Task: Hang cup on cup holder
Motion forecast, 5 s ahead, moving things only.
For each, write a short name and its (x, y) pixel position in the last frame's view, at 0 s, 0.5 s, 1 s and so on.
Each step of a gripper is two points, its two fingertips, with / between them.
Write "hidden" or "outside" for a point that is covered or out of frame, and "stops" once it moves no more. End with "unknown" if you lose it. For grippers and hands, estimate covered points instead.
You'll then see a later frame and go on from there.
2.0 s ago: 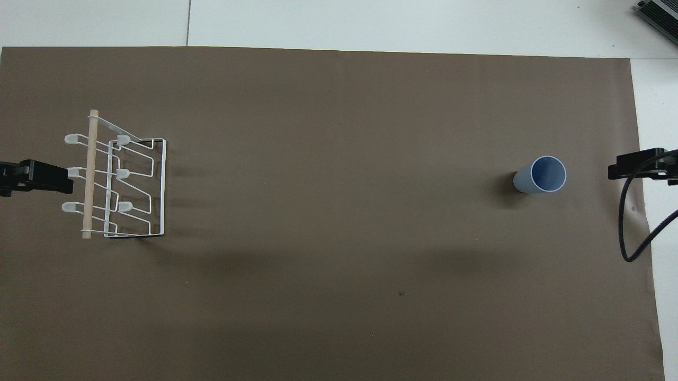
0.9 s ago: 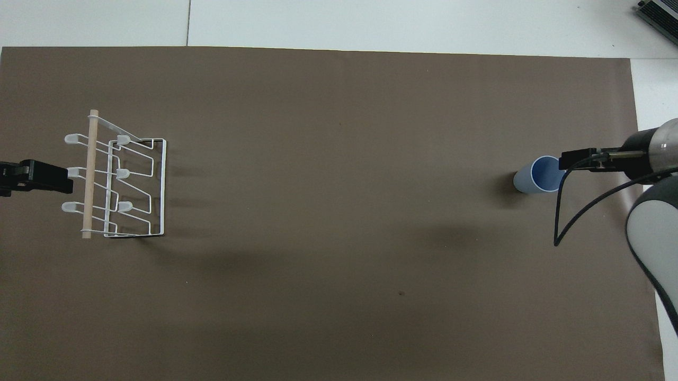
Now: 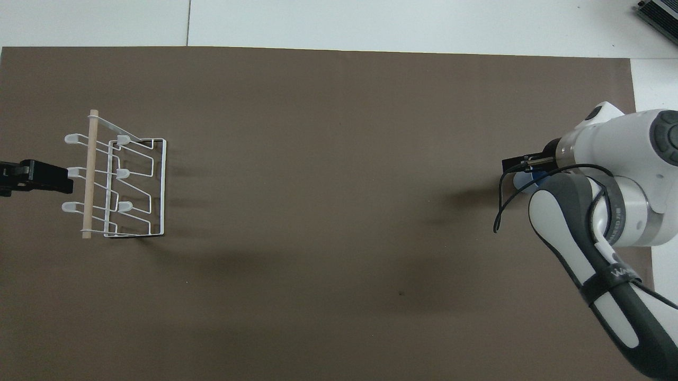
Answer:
blue plastic cup: (540, 176) (540, 176) (540, 176) (540, 176) (542, 175) (485, 172) (436, 174) (309, 169) (260, 182) (242, 185) (235, 186)
robot's left gripper: (66, 185)/(9, 189) (66, 185)/(9, 189) (66, 185)/(9, 189) (66, 186)/(9, 189) (66, 184)/(8, 183) (77, 182)/(20, 181) (117, 174)/(71, 200) (154, 146)/(136, 198) (187, 142)/(179, 196) (209, 152)/(200, 204) (220, 156)/(209, 208)
robot's right gripper: (546, 161)/(506, 166) (538, 180)/(500, 186) (549, 191)/(513, 196) (535, 179)/(528, 180) (525, 178)/(523, 178) (466, 175)/(464, 175) (370, 177)/(369, 177) (313, 170)/(312, 170) (268, 182)/(268, 182) (243, 188)/(242, 187) (243, 188)/(242, 188)

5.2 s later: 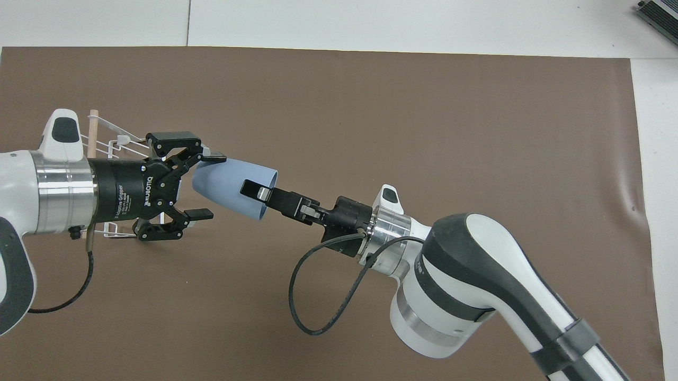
blue plastic cup: (235, 186) (238, 185) (239, 186) (240, 187) (234, 186) (211, 181) (168, 160) (113, 129) (95, 114) (98, 113) (110, 121)
robot's left gripper: (222, 156)/(210, 208) (222, 150)/(211, 200) (234, 155)/(222, 197) (234, 156)/(223, 194) (235, 157)/(224, 195) (209, 152)/(198, 189) (166, 132)/(145, 164) (109, 103)/(81, 129) (97, 90)/(60, 109) (110, 96)/(74, 112) (116, 104)/(81, 118)
robot's right gripper: (244, 188)/(243, 188) (246, 186)/(245, 186) (246, 187)/(246, 186) (247, 187)/(246, 187) (268, 181)/(257, 175) (285, 179)/(259, 178) (339, 142)/(304, 167) (401, 115)/(375, 161) (482, 143)/(460, 190) (545, 163)/(497, 184) (550, 153)/(499, 152)

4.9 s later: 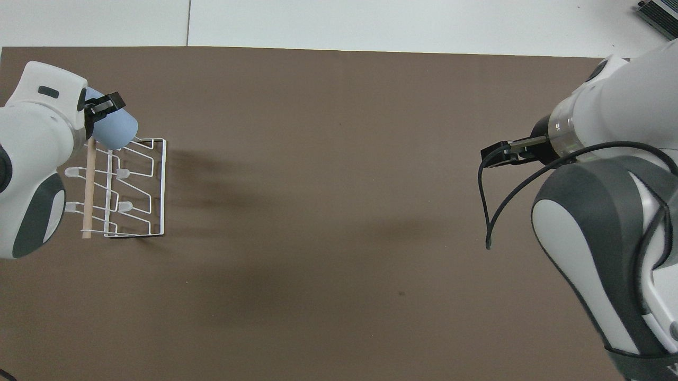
blue plastic cup: (107, 119) (119, 129) (127, 137) (141, 149) stops
robot's left gripper: (113, 102)/(78, 116) (122, 112)/(88, 125) (128, 115)/(89, 131) (116, 99)/(71, 117) (111, 99)/(64, 120) (89, 140)/(29, 142) (75, 160)/(11, 160) (84, 165)/(23, 166) (79, 181)/(20, 175) (67, 181)/(6, 177) (75, 180)/(16, 176)
robot's right gripper: (544, 153)/(493, 155) (575, 153)/(525, 146) (605, 156)/(554, 148) (600, 162)/(546, 156) (600, 159)/(547, 153) (610, 159)/(557, 154) (635, 165)/(578, 161) (641, 167)/(583, 162) stops

